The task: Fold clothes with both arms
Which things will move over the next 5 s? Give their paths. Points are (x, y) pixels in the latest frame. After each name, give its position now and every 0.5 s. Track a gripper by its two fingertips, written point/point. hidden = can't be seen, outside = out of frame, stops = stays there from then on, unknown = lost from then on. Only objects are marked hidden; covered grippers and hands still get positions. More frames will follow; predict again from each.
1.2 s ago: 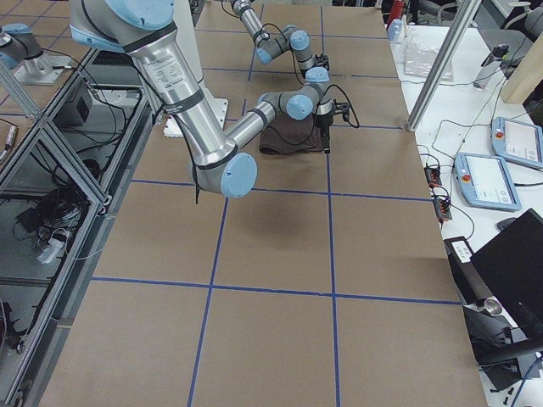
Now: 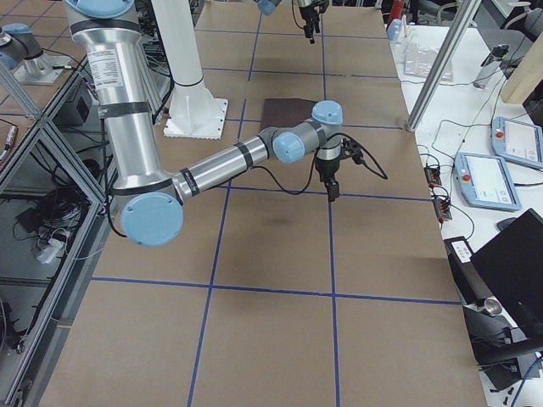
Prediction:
robot's left gripper: (317, 37)/(312, 47) (314, 16)/(310, 25) (305, 8)/(303, 14) (291, 8)/(289, 13) (290, 7)/(288, 12) (292, 4)/(290, 9) outside/(290, 1) outside stops
robot's right gripper: (324, 180)/(331, 198) (304, 235)/(312, 259) (283, 253)/(285, 282) (280, 255)/(281, 284) (282, 257)/(284, 286) (282, 258)/(283, 287) (282, 258)/(283, 287) (282, 257)/(284, 286) (282, 257)/(284, 285) (282, 257)/(283, 286) (280, 261)/(281, 290)

